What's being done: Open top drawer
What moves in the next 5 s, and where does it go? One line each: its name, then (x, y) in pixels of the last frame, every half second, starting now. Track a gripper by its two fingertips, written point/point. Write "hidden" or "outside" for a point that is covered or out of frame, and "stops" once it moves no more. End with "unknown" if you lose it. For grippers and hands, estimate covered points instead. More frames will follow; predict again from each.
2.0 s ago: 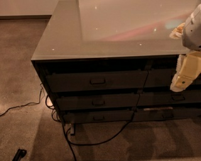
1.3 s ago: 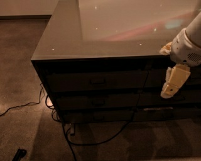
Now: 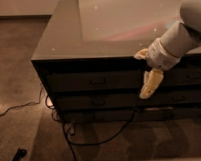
robot gripper: (135, 57)/(142, 97) (122, 61)/(129, 103) (114, 62)/(120, 104) (110, 64)/(115, 104) (109, 69)/(112, 107) (109, 69)/(110, 106) (110, 67)/(110, 104) (109, 70)/(109, 106) (106, 71)/(107, 106) (104, 71)/(104, 104) (103, 70)/(103, 101)

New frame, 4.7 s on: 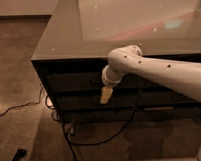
grey drawer with metal handle: (97, 80) (97, 80) (97, 80) (97, 81) (97, 82) (97, 84) (97, 85) (97, 85) (97, 86) (97, 87) (97, 88)
robot gripper: (103, 70)/(103, 103) (104, 70)/(104, 101) (105, 69)/(106, 99) (107, 75)/(108, 96) (108, 79)/(109, 92) (109, 82)/(110, 89) (110, 83)/(110, 88) (109, 81)/(110, 89) (109, 76)/(109, 94) (111, 81)/(112, 101) (113, 86)/(114, 108)

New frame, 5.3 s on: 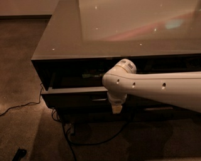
grey drawer with metal handle: (97, 88) (97, 90) (97, 92) (97, 92) (97, 92) (97, 93) (97, 93) (97, 94) (98, 98) (98, 102) (98, 103)
green snack bag: (98, 70) (98, 73) (98, 75) (98, 75) (98, 75) (98, 76) (98, 76) (98, 78) (98, 82) (98, 87) (98, 88)
robot gripper: (114, 90)/(116, 113) (115, 95)/(116, 105) (115, 95)/(116, 101) (115, 93)/(116, 103) (114, 90)/(116, 104) (113, 84)/(116, 111) (113, 81)/(117, 120) (114, 87)/(118, 123) (116, 97)/(120, 123) (118, 108)/(122, 123) (119, 112)/(122, 123)

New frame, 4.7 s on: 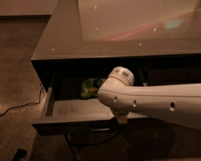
grey drawer with metal handle: (98, 103) (98, 103) (98, 103) (98, 102) (98, 99) stops
green snack bag: (98, 88) (98, 88) (98, 88) (98, 87) (98, 84) stops
robot gripper: (119, 112)/(122, 123) (119, 112)/(122, 123) (119, 112)/(122, 123) (119, 109)/(123, 125) (119, 100)/(124, 131) (120, 92)/(125, 132) (121, 87)/(126, 127) (121, 87)/(126, 118) (121, 94)/(124, 106) (120, 97)/(122, 103) (120, 99)/(121, 103)

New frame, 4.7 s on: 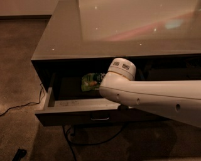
grey drawer with metal handle: (98, 98) (98, 98) (98, 99) (98, 101) (98, 103) (98, 106) (98, 108) (98, 110) (99, 111) (99, 111) (99, 115)
green snack bag: (98, 82) (98, 83) (98, 84) (98, 86) (98, 89) (98, 92) (98, 94) (98, 96) (99, 98) (99, 98) (99, 103)
robot gripper: (120, 98)/(122, 103) (119, 99)/(121, 103) (119, 100)/(120, 104) (118, 103)/(119, 106) (120, 107)/(121, 110) (124, 111)/(125, 114) (126, 114)/(127, 117) (128, 115)/(129, 119) (129, 117)/(130, 120) (128, 114)/(131, 122) (128, 105)/(134, 131)

